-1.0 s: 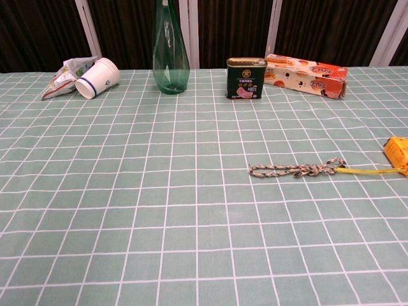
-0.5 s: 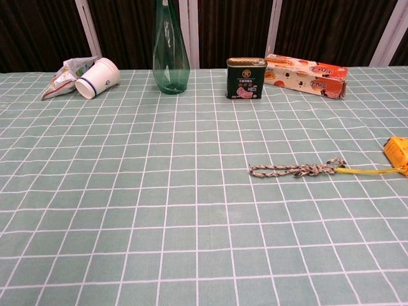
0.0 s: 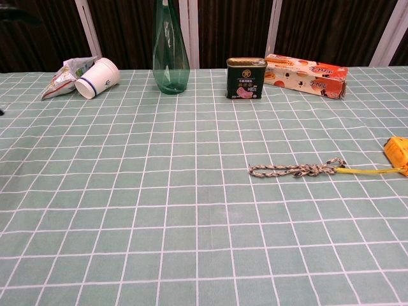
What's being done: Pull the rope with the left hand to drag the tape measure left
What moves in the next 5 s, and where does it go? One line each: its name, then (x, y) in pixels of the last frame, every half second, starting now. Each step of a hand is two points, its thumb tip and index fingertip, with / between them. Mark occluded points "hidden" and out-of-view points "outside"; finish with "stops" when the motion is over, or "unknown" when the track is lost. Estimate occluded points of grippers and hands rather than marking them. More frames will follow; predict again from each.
braided patterned rope: (298, 169) (298, 169) (298, 169) (298, 169) (298, 169) (298, 169) (298, 169) (291, 166) (258, 154) (187, 140) (103, 130)
yellow tape measure: (404, 156) (404, 156) (404, 156) (404, 156) (404, 156) (404, 156) (404, 156) (402, 157) (377, 158) (308, 157) (220, 154)
left robot hand: (3, 113)/(32, 45) (142, 107)/(173, 71) (212, 140)/(232, 121) (241, 163)/(254, 153) (249, 175)/(259, 168) (254, 178)/(260, 171) (254, 178)/(259, 173) (245, 170)/(248, 167) (208, 155)/(211, 151) (136, 134)/(139, 130) (82, 119)/(85, 115)

